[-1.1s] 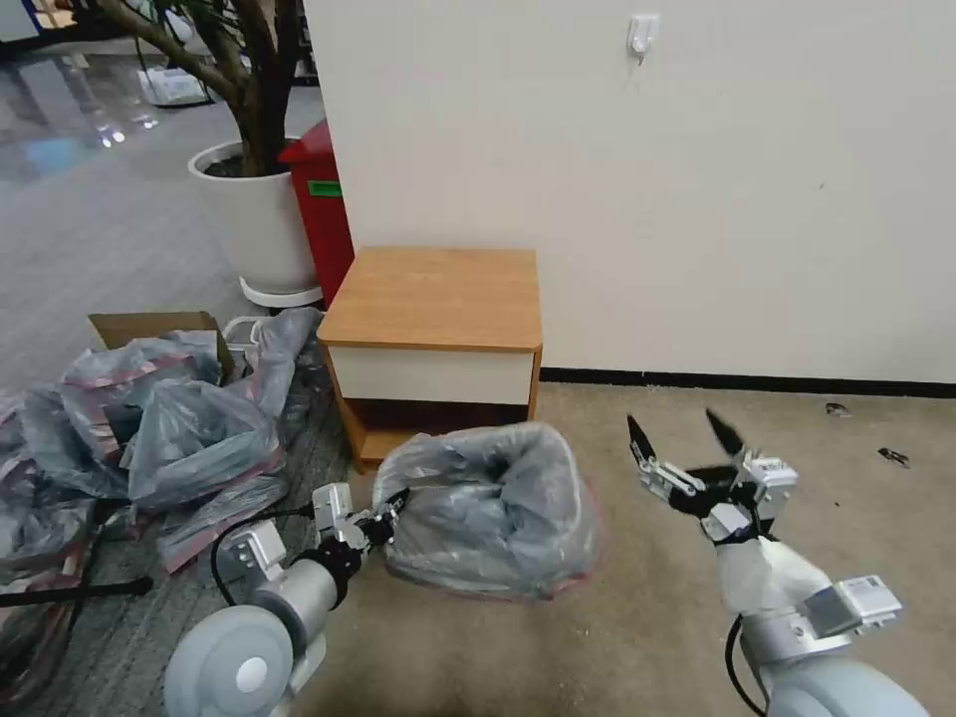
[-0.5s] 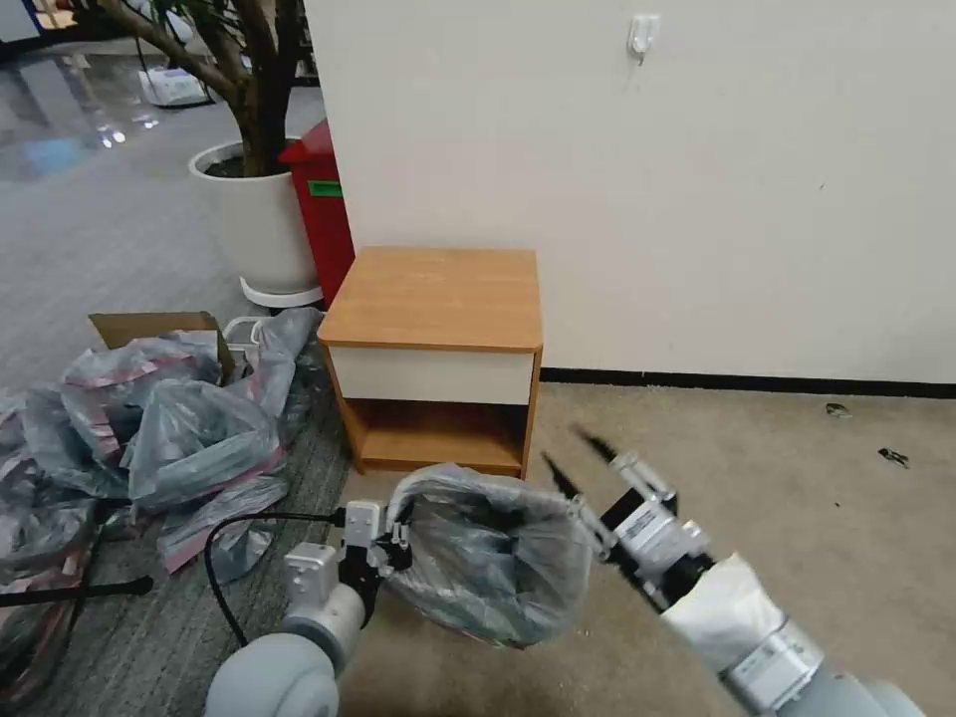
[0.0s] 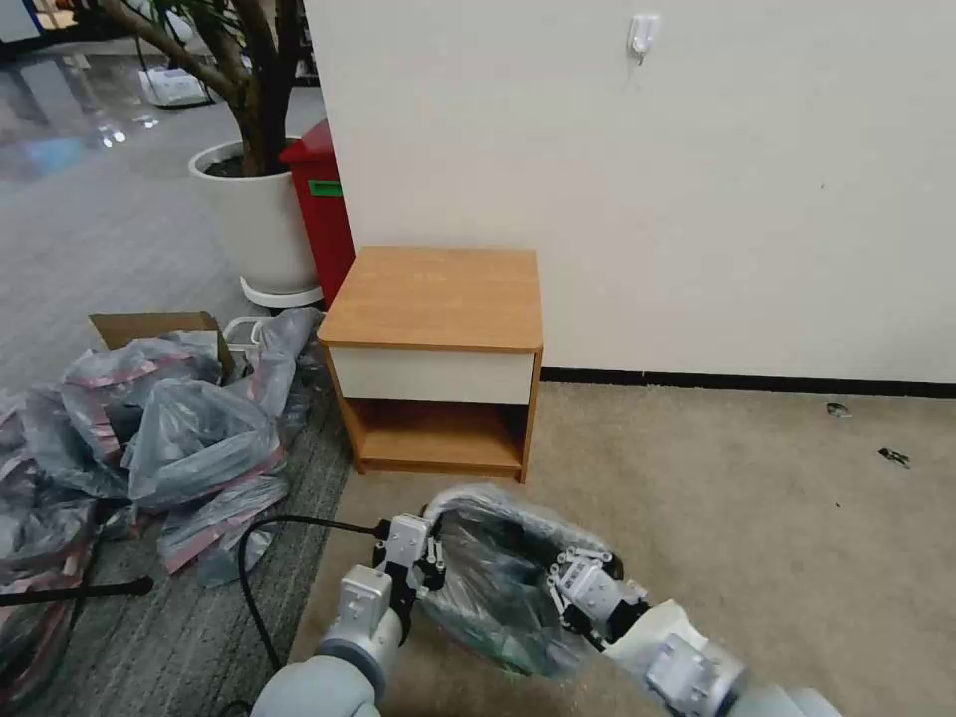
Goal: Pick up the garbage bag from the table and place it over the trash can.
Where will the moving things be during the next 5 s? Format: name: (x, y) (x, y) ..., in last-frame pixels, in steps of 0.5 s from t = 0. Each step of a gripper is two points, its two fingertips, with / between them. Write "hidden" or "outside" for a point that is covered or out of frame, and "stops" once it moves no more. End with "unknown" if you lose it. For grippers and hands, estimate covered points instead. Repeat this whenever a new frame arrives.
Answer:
gray garbage bag: (517, 580) (536, 593) (547, 598) (522, 575) (514, 568) (515, 585) (512, 587) (514, 580) stops
green trash can: (517, 586) (535, 597) (545, 602) (522, 580) (514, 574) (516, 590) (513, 592) (516, 587) stops
robot's left gripper: (438, 515)/(440, 515) (458, 519)/(459, 520) (474, 525)/(476, 526) (441, 519)/(442, 519) (435, 531)/(436, 531) (432, 553)/(433, 553) (428, 570)/(435, 569) (411, 561)/(449, 557) (404, 557)/(461, 554) (387, 536)/(447, 535) (339, 486)/(398, 490)
robot's right gripper: (526, 536)/(526, 536) (521, 559)/(521, 559) (521, 572)/(521, 573) (525, 563)/(525, 563) (563, 459)/(562, 459) (603, 452)/(566, 461) (621, 453)/(551, 470) (620, 455)/(549, 472) (617, 455)/(546, 472) (623, 457)/(551, 474) (666, 503)/(593, 503)

